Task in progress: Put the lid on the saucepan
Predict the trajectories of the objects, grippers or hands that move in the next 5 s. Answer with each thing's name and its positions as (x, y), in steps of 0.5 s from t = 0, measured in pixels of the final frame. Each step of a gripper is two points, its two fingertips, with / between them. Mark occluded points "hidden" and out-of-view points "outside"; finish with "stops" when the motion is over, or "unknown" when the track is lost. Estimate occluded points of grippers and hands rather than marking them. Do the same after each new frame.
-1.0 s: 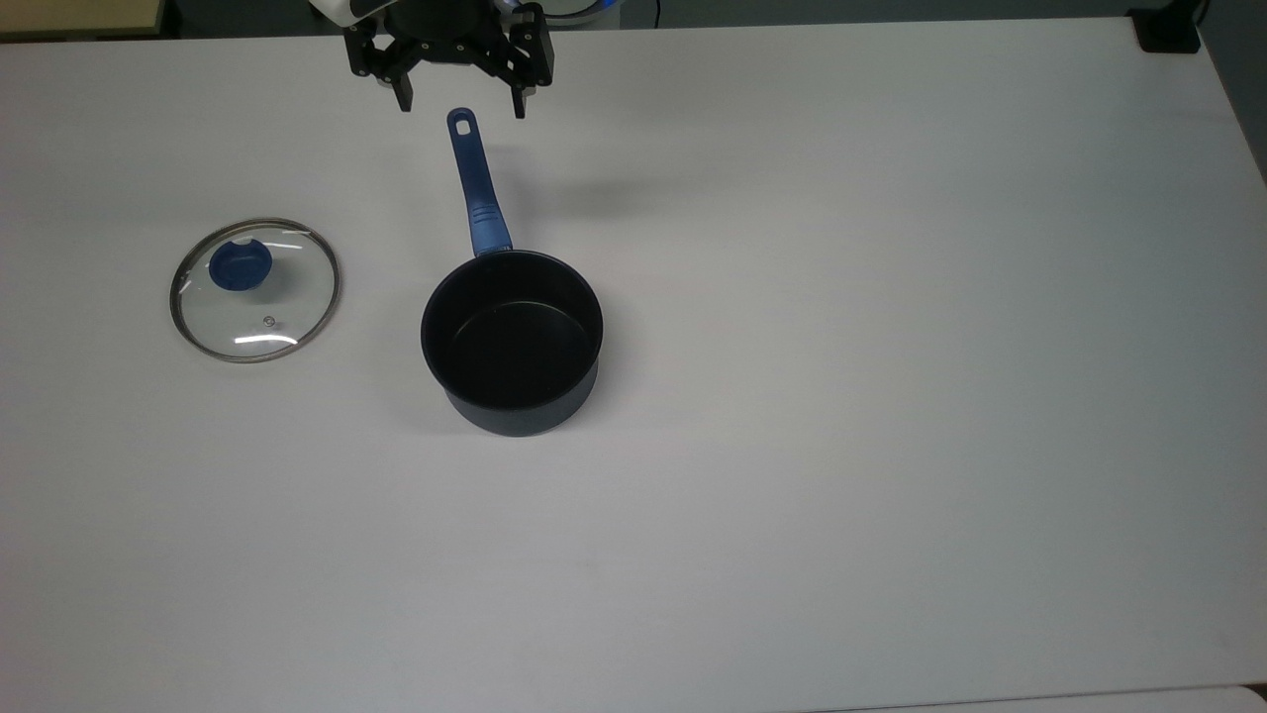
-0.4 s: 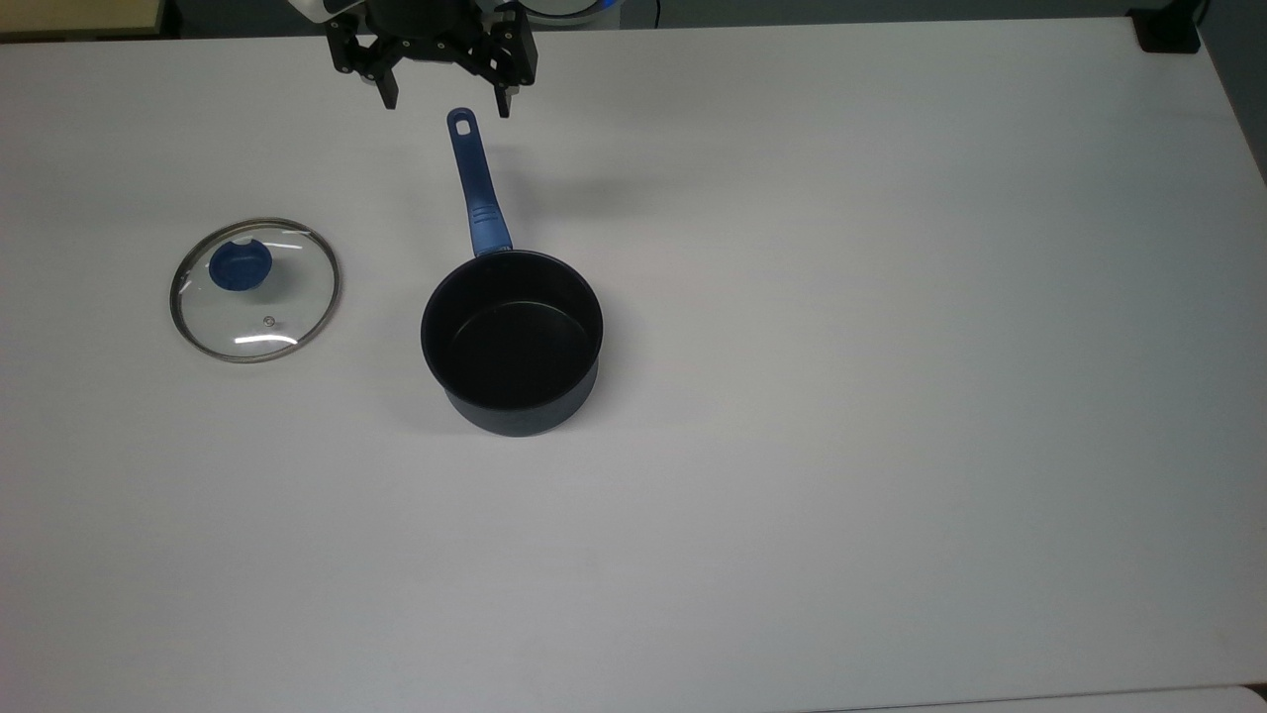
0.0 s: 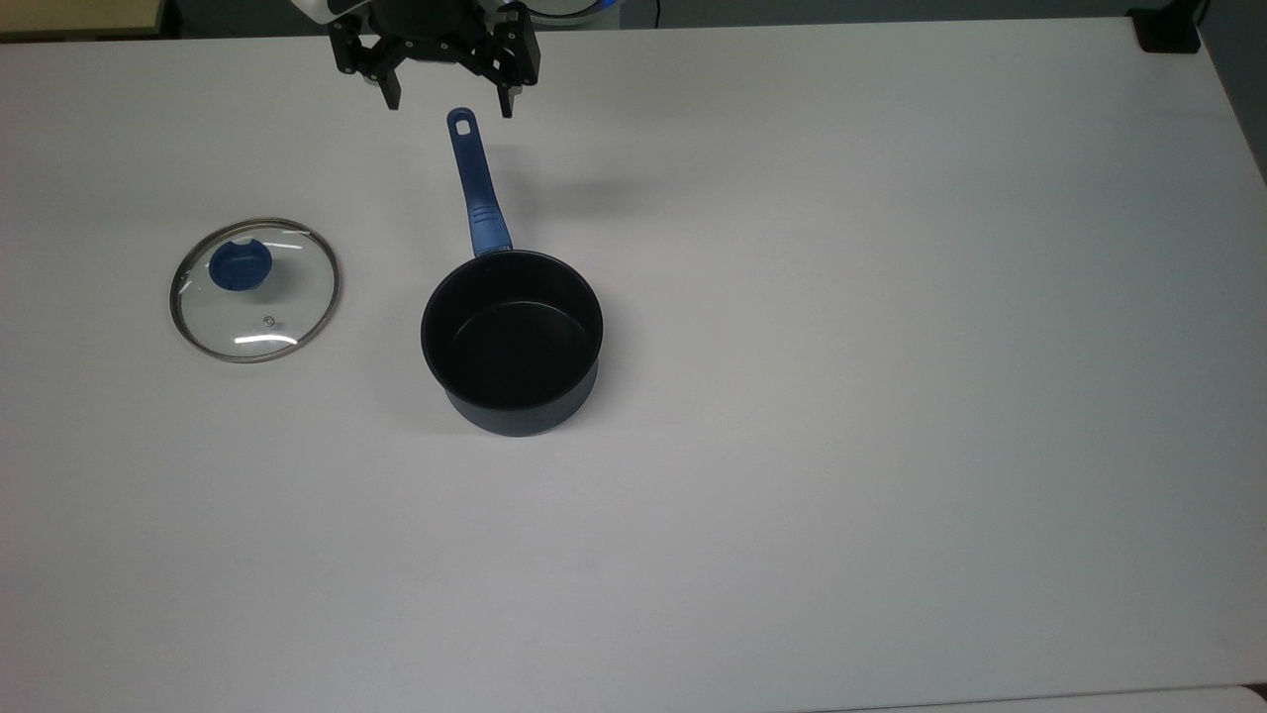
glass lid with blue knob: (255, 289) (255, 289) (255, 289) (255, 289) (256, 290) (257, 293) (258, 293) (259, 293) (262, 292) (253, 284) (284, 273)
gripper: (398, 98)/(501, 102) (399, 103)/(501, 108) (296, 156)/(395, 164) (181, 197)/(274, 207) (178, 251)/(264, 259) (180, 257)/(267, 265) (195, 264)/(283, 271) (214, 272)/(297, 278) (226, 276)/(286, 280) (191, 259)/(254, 266) (225, 244)/(290, 257)

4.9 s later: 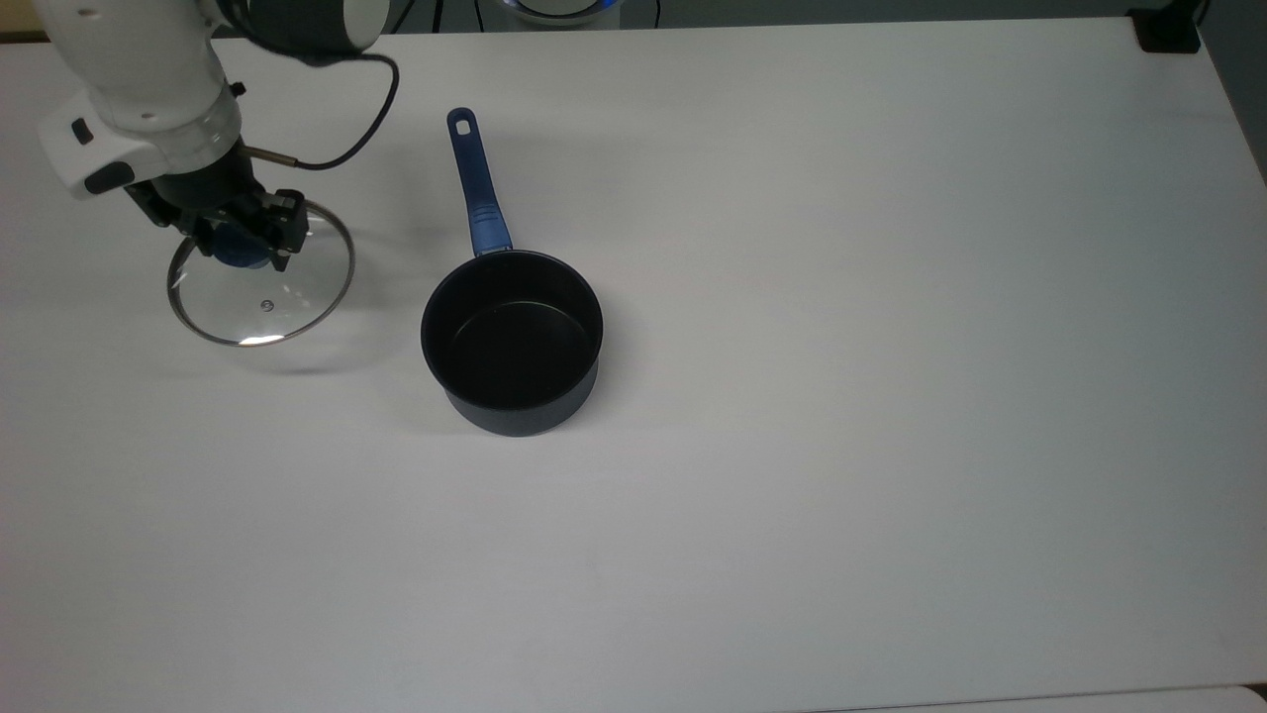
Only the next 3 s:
glass lid with blue knob: (261, 271) (376, 282) (470, 289) (509, 301) (509, 319) (512, 329) (513, 331)
gripper: (215, 248)/(279, 260) (330, 256)/(395, 269) (428, 260)/(494, 270) (474, 273)/(539, 282) (473, 291)/(537, 302) (478, 303)/(542, 316) (454, 297)/(548, 316)

